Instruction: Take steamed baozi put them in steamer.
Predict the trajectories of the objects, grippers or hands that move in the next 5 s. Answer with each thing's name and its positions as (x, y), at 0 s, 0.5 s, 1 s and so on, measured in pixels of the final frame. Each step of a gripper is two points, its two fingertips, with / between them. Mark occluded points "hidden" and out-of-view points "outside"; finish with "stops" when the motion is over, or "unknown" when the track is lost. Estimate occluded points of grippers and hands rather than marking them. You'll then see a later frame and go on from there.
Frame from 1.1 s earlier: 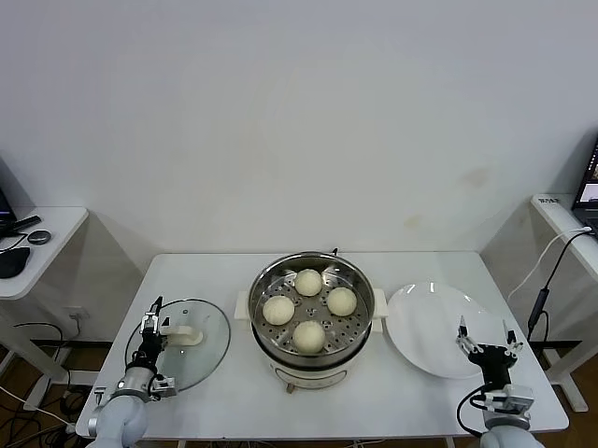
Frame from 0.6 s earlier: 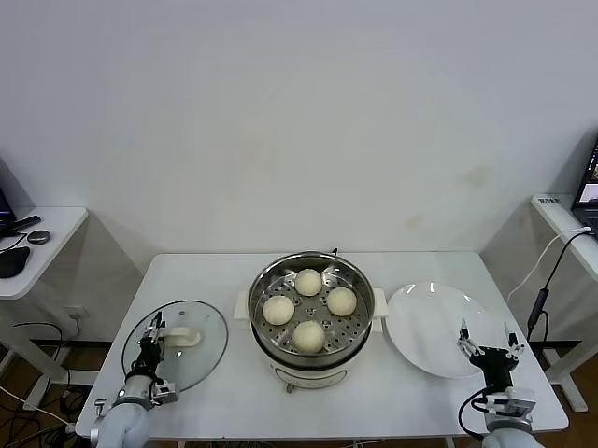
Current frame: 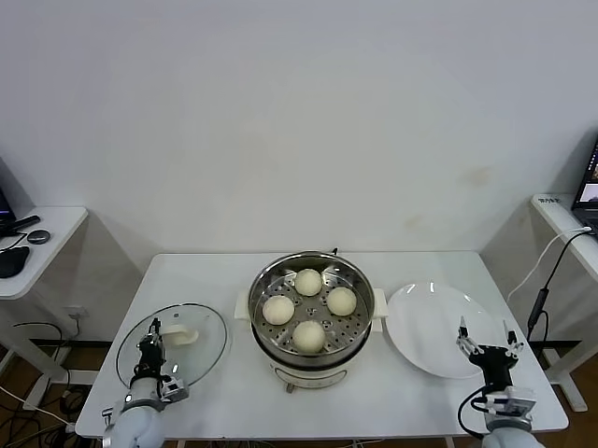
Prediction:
glass lid with white handle: (171, 346) (154, 329) (141, 311) (211, 294) (291, 291) (316, 296) (314, 299) (312, 302) stops
robot's left gripper: (158, 318)/(159, 321) (135, 300)/(137, 303) (115, 280)/(118, 283) (186, 259)/(189, 262) (274, 251)/(276, 255) (301, 260)/(302, 263) (302, 262)/(303, 265) (300, 266)/(300, 269) (301, 268)/(301, 272) (303, 268)/(305, 281) (298, 273)/(307, 301)
robot's right gripper: (510, 320)/(468, 315) (508, 318)/(467, 312) (502, 320)/(463, 313) (501, 327)/(462, 319) (501, 330)/(462, 322) (500, 330)/(461, 322) (499, 330)/(460, 323) (496, 331)/(457, 323) (495, 331)/(457, 323) (494, 330)/(456, 323) (487, 330)/(449, 324)

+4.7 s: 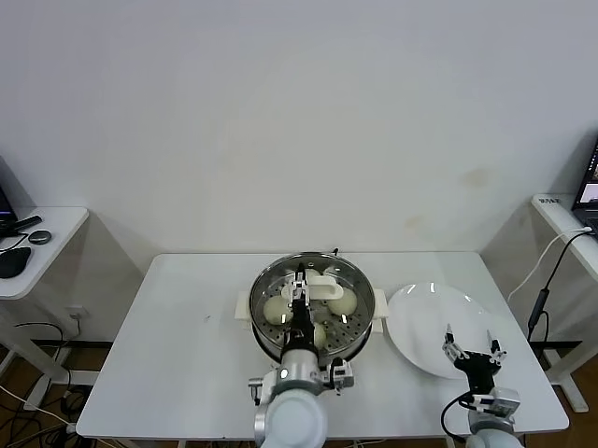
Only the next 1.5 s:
robot's left gripper: (305, 269)/(309, 290) (280, 270)/(294, 300) (212, 274)/(247, 299) (167, 337)/(210, 346)
robot's right gripper: (493, 330)/(455, 323) (476, 328)/(438, 325) (452, 329)/(414, 332) (453, 346)/(415, 349)

